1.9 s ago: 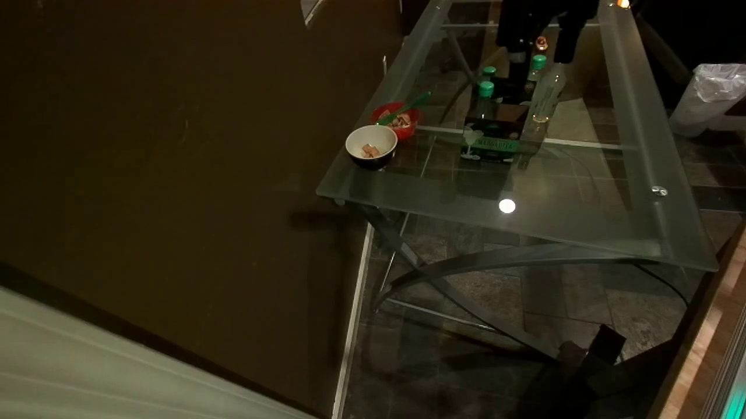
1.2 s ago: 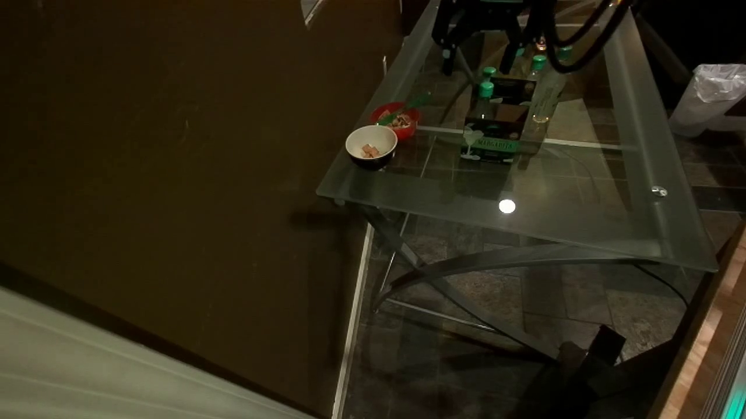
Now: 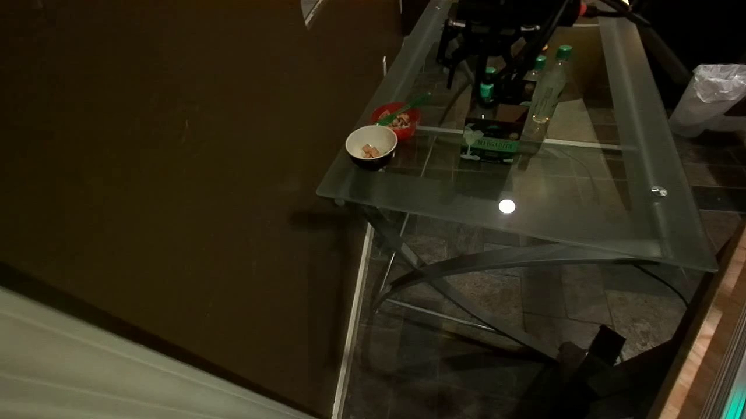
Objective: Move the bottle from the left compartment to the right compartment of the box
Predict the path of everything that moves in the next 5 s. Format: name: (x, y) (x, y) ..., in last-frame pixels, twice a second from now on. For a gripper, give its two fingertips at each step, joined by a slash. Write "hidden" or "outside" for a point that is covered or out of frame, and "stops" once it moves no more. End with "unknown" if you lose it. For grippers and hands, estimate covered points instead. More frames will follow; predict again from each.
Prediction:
clear bottle with green cap: (481, 119) (481, 119) (481, 119) (478, 119) (477, 116) (486, 93) (495, 70) (509, 49) (524, 29) (530, 21) (530, 22)
gripper: (501, 90)/(452, 85) (506, 89)/(459, 84) (496, 91)/(460, 87) (485, 100)/(469, 99) (488, 99)/(473, 97) (500, 69)/(484, 68) (514, 39)/(496, 37) (533, 9)/(515, 6) outside outside outside

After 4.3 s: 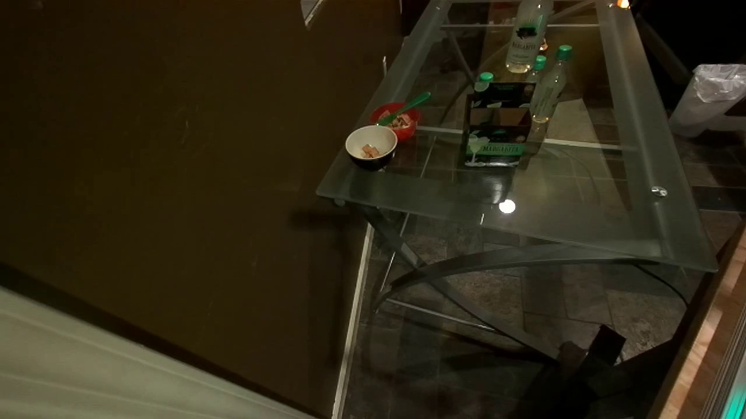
clear bottle with green cap: (529, 22) (531, 20) (524, 36) (516, 52) (514, 56) (513, 58) (513, 59) (513, 58) (516, 51) (518, 55) (519, 64)
gripper: outside outside (543, 2)/outside (531, 25)/(514, 22) (528, 34)/(512, 31) (527, 34)/(512, 31) (528, 34)/(512, 31) (529, 33)/(513, 30) (532, 26)/(516, 23) (538, 25)/(522, 22) (540, 35)/(523, 32)

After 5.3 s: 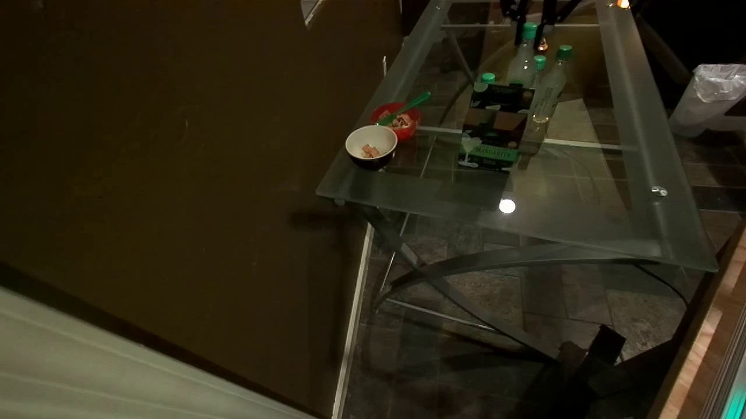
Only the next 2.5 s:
clear bottle with green cap: (520, 70) (504, 82) (499, 95) (500, 99) (501, 102) (502, 105)
gripper: (535, 47)/(519, 44) (516, 62)/(502, 59) (508, 76)/(495, 72) (509, 81)/(496, 77) (513, 82)/(488, 76) (525, 59)/(479, 51)

